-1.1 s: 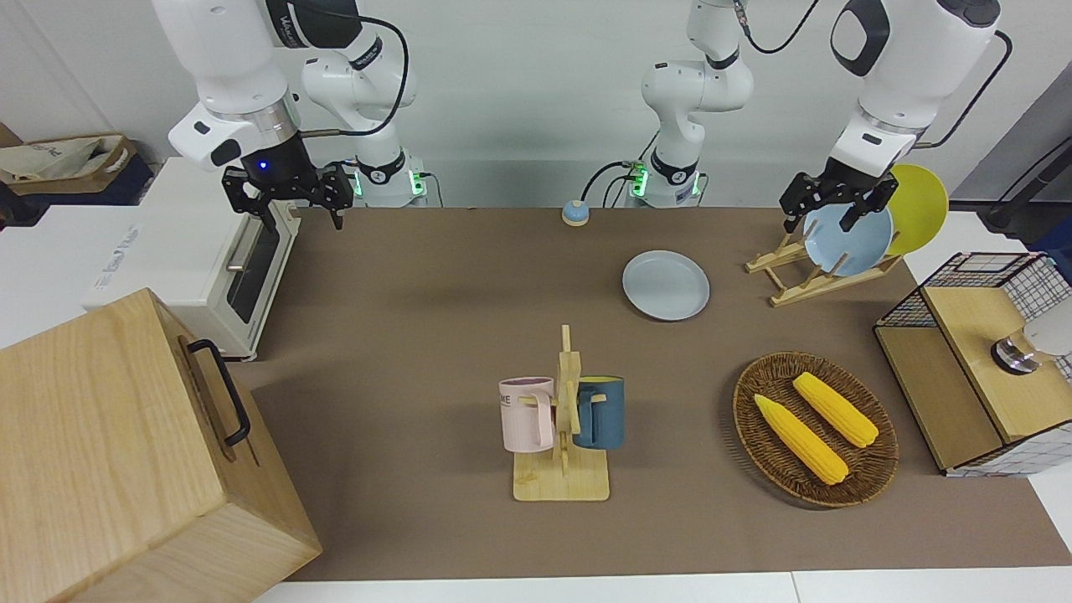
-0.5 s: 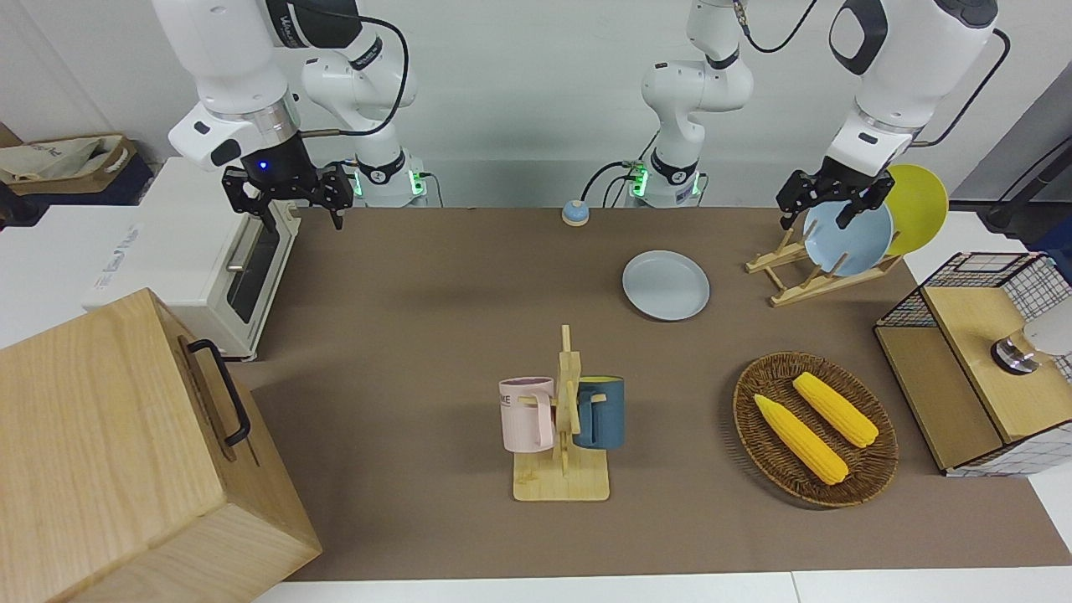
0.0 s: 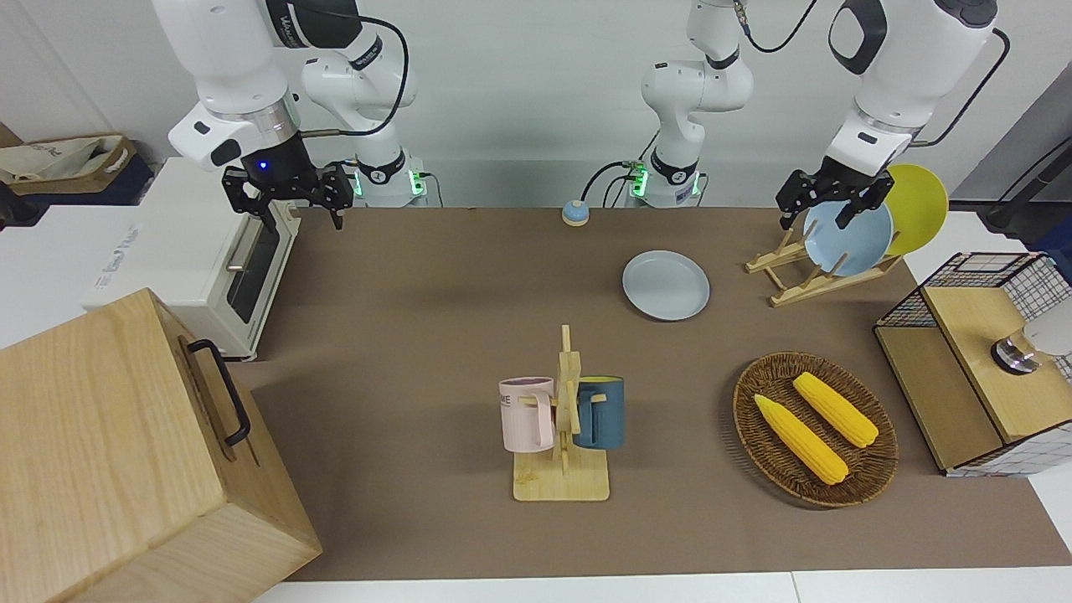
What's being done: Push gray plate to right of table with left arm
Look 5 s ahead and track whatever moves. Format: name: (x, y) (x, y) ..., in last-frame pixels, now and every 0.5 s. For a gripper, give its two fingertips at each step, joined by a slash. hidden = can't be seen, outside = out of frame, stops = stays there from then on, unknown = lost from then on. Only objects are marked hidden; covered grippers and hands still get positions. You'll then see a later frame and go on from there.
gray plate: (665, 285) (665, 285) (665, 285) (665, 285) (665, 285) (665, 285) (665, 285) (660, 285) (632, 286) (572, 286) (525, 285)
right gripper: (786, 228)/(841, 228) (762, 222)/(817, 222) (741, 235)/(793, 235) (722, 253)/(769, 252) (703, 269)/(746, 268) (686, 283)/(724, 283) (694, 286)/(711, 286) (694, 286)/(699, 286) (667, 286)/(672, 286) (607, 285)/(611, 285) (562, 281)/(566, 281)

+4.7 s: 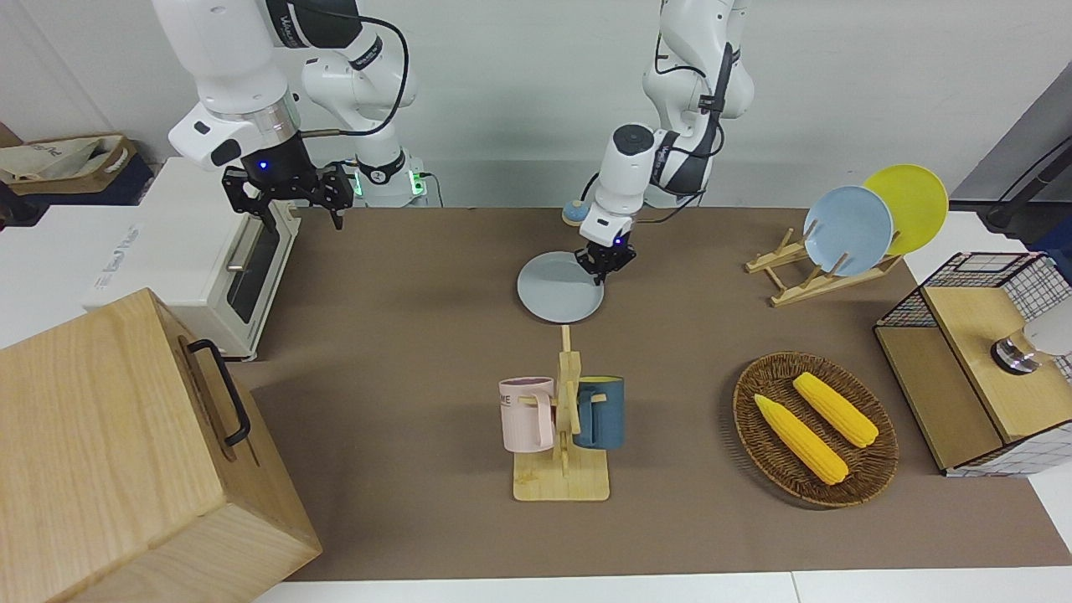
gray plate: (559, 286) (508, 285) (480, 285) (454, 285) (432, 285) stops
right gripper: (596, 285)/(600, 285) (545, 278)/(549, 278) (516, 280)/(525, 280) (490, 281)/(502, 281) (467, 283)/(488, 281) (482, 282)/(527, 274) (519, 278)/(566, 270) (598, 268)/(648, 262) (698, 251)/(751, 250) (741, 231)/(797, 232) (767, 219)/(824, 221)

